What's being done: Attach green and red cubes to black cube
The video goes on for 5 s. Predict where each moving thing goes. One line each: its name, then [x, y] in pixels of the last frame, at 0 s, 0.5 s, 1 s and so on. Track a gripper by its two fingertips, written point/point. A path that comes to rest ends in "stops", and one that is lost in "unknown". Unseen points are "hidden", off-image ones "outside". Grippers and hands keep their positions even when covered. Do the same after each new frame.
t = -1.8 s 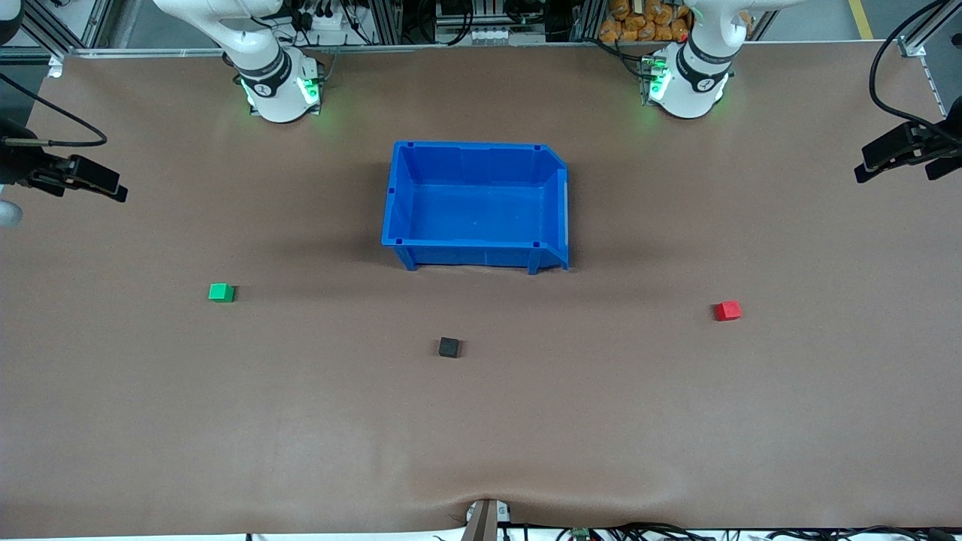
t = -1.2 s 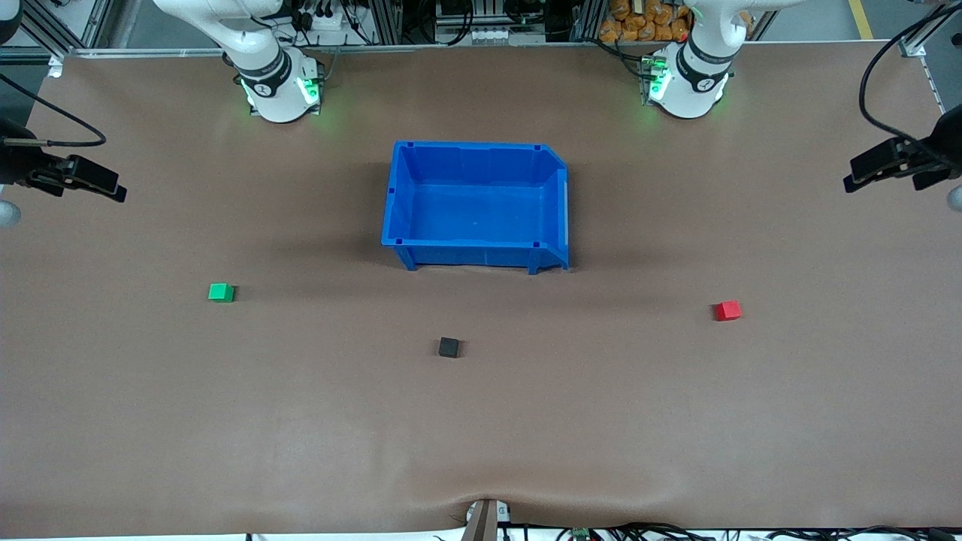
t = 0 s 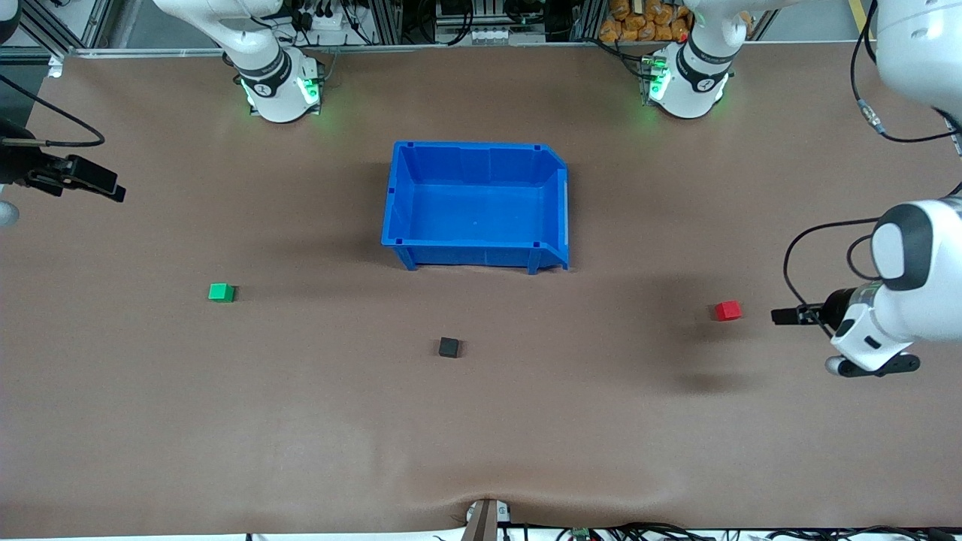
red cube: [727, 311] [727, 311] [727, 311] [727, 311] [727, 311] [727, 311] [719, 315] [685, 333] [650, 350] [608, 357] [557, 353]
robot's left gripper: [780, 316]/[826, 311] [740, 335]/[782, 331] [720, 327]/[760, 325] [713, 321]/[752, 319] [718, 317]/[744, 316] [722, 317]/[740, 316] [722, 319]/[739, 318] [712, 342]/[728, 338] [663, 365]/[675, 354] [614, 370]/[621, 355] [538, 357]/[541, 340]
robot's right gripper: [65, 191]/[122, 196] [57, 190]/[113, 196] [47, 189]/[103, 196] [70, 207]/[124, 214] [112, 247]/[158, 255] [158, 271]/[199, 273] [170, 290]/[209, 284] [191, 293]/[229, 290] [188, 290]/[226, 289] [202, 291]/[241, 288] [212, 295]/[249, 292]

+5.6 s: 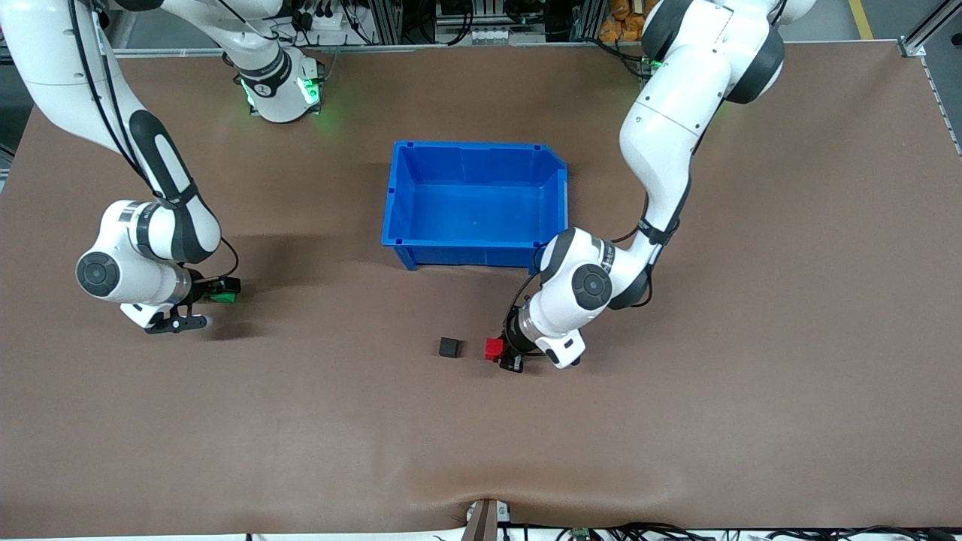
red cube: [495, 349] [479, 350] [470, 350] stops
robot's left gripper: [500, 357]/[501, 341] [483, 358]/[484, 341] [478, 359]/[478, 342] [475, 356]/[475, 340] [476, 357]/[476, 341] [480, 363]/[480, 339] [496, 374]/[499, 336] [532, 384]/[540, 344] [590, 389]/[610, 353] [651, 388]/[685, 361] [708, 392]/[752, 375]
robot's right gripper: [199, 293]/[236, 288] [205, 291]/[234, 288] [212, 298]/[228, 295] [208, 330]/[223, 318] [295, 361]/[304, 345] [364, 373]/[372, 357] [409, 369]/[416, 353] [423, 361]/[428, 345] [429, 354]/[434, 339] [429, 358]/[437, 330] [385, 372]/[403, 334]

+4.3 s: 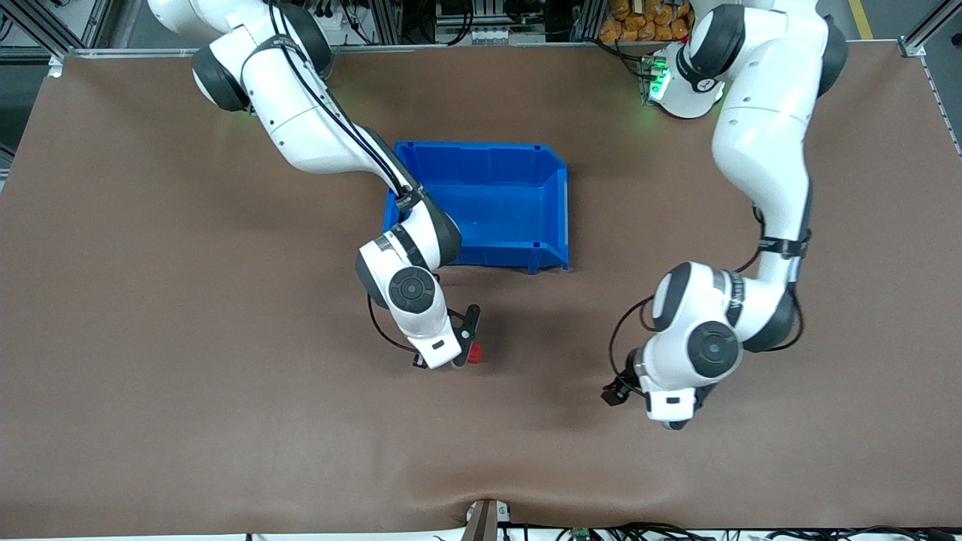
robot's left gripper: [614, 389]/[641, 356] [686, 390]/[726, 369] [734, 390]/[783, 377] [781, 355]/[841, 349] [801, 284]/[866, 280] [832, 197]/[905, 194] [855, 142]/[932, 140] [853, 109]/[929, 105] [848, 129]/[920, 124] [871, 147]/[941, 142] [868, 168]/[937, 166]
robot's right gripper: [432, 353]/[437, 336] [421, 365]/[434, 327] [337, 372]/[365, 335] [193, 365]/[239, 337] [54, 292]/[110, 278] [56, 223]/[109, 225] [69, 204]/[122, 208] [73, 201]/[127, 203] [70, 197]/[124, 199] [59, 194]/[115, 196] [56, 193]/[112, 195]

